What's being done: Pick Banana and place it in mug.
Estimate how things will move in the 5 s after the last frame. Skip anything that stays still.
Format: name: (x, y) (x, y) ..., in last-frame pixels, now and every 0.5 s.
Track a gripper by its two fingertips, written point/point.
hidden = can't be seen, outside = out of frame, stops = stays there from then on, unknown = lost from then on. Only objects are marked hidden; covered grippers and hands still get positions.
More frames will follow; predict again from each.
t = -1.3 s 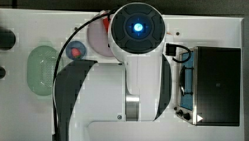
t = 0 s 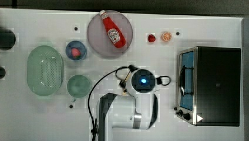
peeled yellow banana: (128, 85) hidden hidden hidden hidden hidden hidden hidden hidden (82, 87) (82, 88)
gripper: (142, 96)/(126, 88) (139, 87)/(122, 83) (135, 89)/(121, 88) (133, 88)/(126, 87) (137, 87)/(131, 86) (143, 78)/(133, 76) (123, 92)/(114, 91) (83, 94)/(74, 91) (79, 94)/(72, 91) (84, 94)/(76, 89) (85, 92)/(70, 83)

